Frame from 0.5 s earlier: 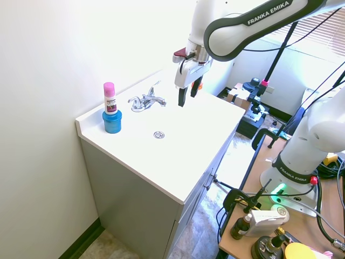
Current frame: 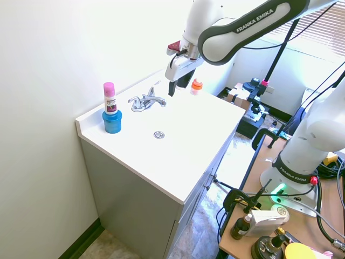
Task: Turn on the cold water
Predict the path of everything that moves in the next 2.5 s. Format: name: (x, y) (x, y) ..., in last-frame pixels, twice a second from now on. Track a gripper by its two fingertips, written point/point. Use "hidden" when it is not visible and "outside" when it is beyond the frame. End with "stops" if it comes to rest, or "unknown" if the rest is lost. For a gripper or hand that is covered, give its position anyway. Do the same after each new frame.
robot gripper: (171, 96)/(184, 86) (156, 80)/(170, 72) (151, 80)/(164, 71) (153, 82)/(166, 72) (158, 85)/(169, 74) (161, 87)/(171, 76)

